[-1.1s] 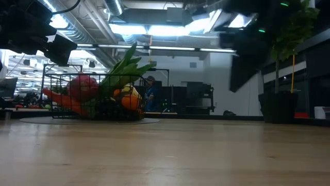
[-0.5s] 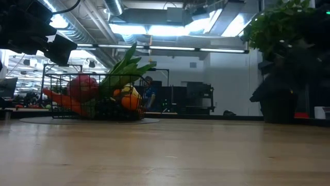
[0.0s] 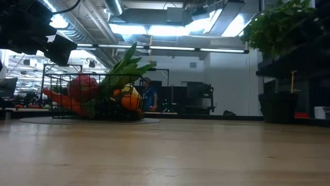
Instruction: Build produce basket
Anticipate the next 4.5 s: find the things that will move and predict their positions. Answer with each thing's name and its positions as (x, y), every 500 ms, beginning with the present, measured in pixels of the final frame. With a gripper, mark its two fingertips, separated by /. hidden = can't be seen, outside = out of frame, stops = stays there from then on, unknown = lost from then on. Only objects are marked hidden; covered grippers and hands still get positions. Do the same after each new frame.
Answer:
robot's right gripper: (263, 76)/(256, 78) (270, 40)/(262, 46) (264, 44)/(257, 49) (258, 48)/(254, 52) (257, 48)/(253, 53) (270, 45)/(260, 50) stops

